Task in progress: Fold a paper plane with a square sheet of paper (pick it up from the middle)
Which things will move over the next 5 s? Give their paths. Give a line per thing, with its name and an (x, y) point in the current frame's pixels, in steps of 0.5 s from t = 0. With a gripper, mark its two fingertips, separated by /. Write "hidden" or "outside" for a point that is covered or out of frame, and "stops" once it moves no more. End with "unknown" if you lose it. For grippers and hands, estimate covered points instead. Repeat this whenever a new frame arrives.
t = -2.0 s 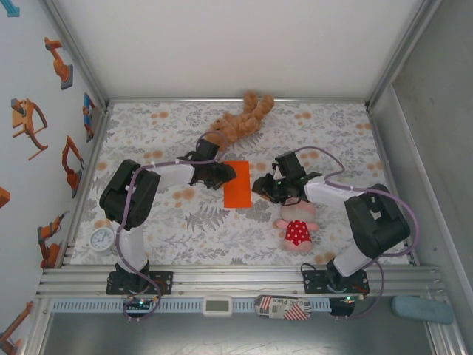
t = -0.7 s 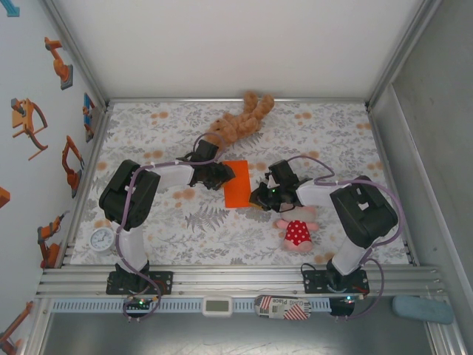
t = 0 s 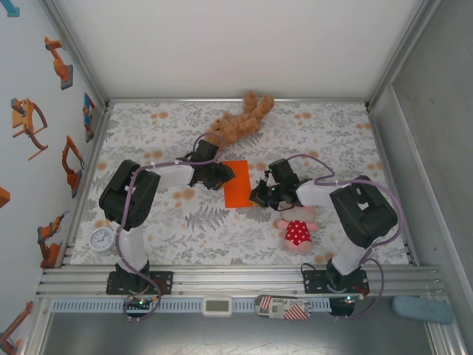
robot's right gripper: (249, 200)/(249, 200) (253, 205)/(253, 205) (252, 203)/(252, 203) (241, 193)/(241, 193) (237, 191)/(237, 191) stops

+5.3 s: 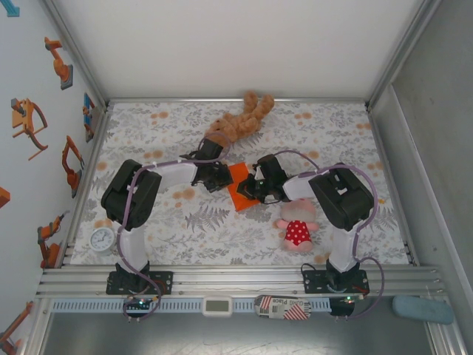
robot's left gripper: (230, 184)/(231, 183) (213, 169)/(217, 168) (223, 179)/(225, 178) (234, 187)/(235, 187) stops
robot's right gripper: (236, 191)/(236, 192) (232, 187)/(236, 191) (237, 192)/(237, 192) (237, 192)/(237, 192) (236, 192)/(237, 192) (240, 187)/(240, 187) (241, 187)/(241, 187) (247, 189)/(247, 189) (245, 182)/(245, 182) (250, 183)/(250, 183) (253, 179)/(253, 180)

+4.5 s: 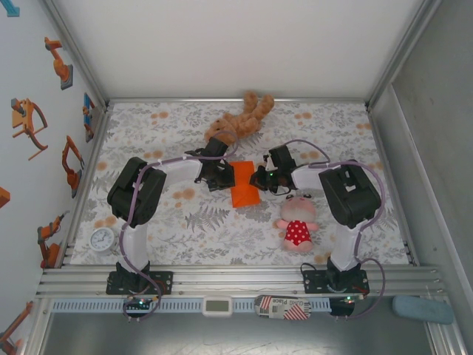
robot's left gripper: (232, 186)/(233, 186) (233, 185)/(233, 185) (234, 185)/(234, 185) (233, 179)/(234, 179) (239, 194)/(241, 194) (242, 197)/(244, 196) (240, 197)/(243, 196) (239, 198)/(241, 197) (236, 202)/(237, 202) (223, 210)/(224, 210) (240, 195)/(241, 195)

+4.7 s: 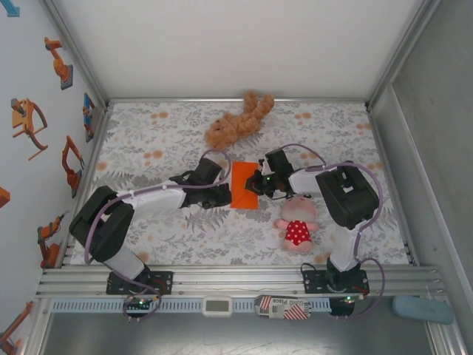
robot's left gripper: (230, 200)/(231, 200) (239, 199)/(240, 198) (227, 211)/(227, 211) (236, 197)/(237, 197) (234, 200)/(235, 200) (234, 200)/(234, 200) (234, 200)/(234, 200) (235, 202)/(235, 202) (233, 205)/(234, 205) (234, 201)/(236, 200) (234, 188)/(239, 186)
robot's right gripper: (245, 188)/(245, 188) (245, 188)/(245, 189) (245, 188)/(245, 189) (245, 188)/(245, 188) (247, 188)/(247, 188) (240, 188)/(240, 188) (239, 196)/(239, 196) (239, 196)/(239, 196) (246, 189)/(246, 189) (265, 173)/(265, 173) (256, 182)/(261, 186)

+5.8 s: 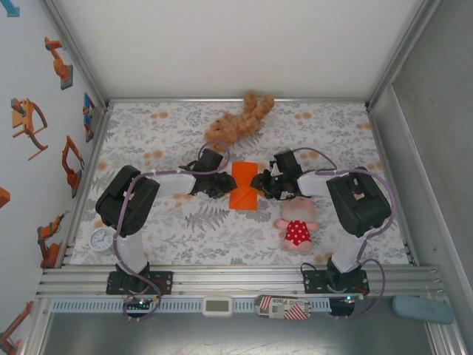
orange folded paper: (244, 186) (244, 186) (244, 182) (245, 179) (236, 151) (233, 143) (233, 142) (225, 148) (217, 162) (211, 178) (208, 189)
robot's left gripper: (232, 190)/(236, 188) (231, 190)/(236, 188) (231, 190)/(236, 188) (220, 180)/(228, 176) (208, 168)/(221, 156) (222, 160)/(229, 150) (226, 152)/(228, 148) (223, 156)/(224, 156) (198, 165)/(199, 165) (193, 181)/(194, 181) (216, 197)/(224, 197)
robot's right gripper: (250, 186)/(255, 190) (250, 186)/(253, 188) (246, 183)/(247, 185) (245, 180)/(245, 180) (239, 148)/(239, 148) (236, 142)/(236, 142) (239, 140)/(239, 140) (247, 137)/(250, 142) (272, 148)/(280, 151) (287, 153)/(297, 157) (290, 152)/(300, 156)

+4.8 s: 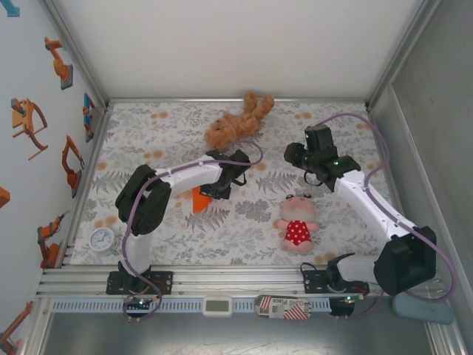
orange folded paper: (207, 189) (209, 189) (209, 189) (209, 189) (222, 188) (236, 187) stops
robot's left gripper: (209, 192)/(212, 193) (217, 187)/(231, 184) (176, 192)/(196, 179) (167, 193)/(186, 179) (175, 193)/(194, 180) (192, 194)/(210, 181) (210, 202)/(222, 193) (221, 202)/(227, 198) (223, 203)/(228, 199) (227, 199)/(232, 195) (226, 194)/(229, 191)
robot's right gripper: (289, 152)/(299, 156) (281, 159)/(290, 163) (218, 184)/(222, 184) (210, 193)/(214, 194) (231, 194)/(235, 194) (240, 185)/(244, 186) (242, 190)/(245, 191) stops

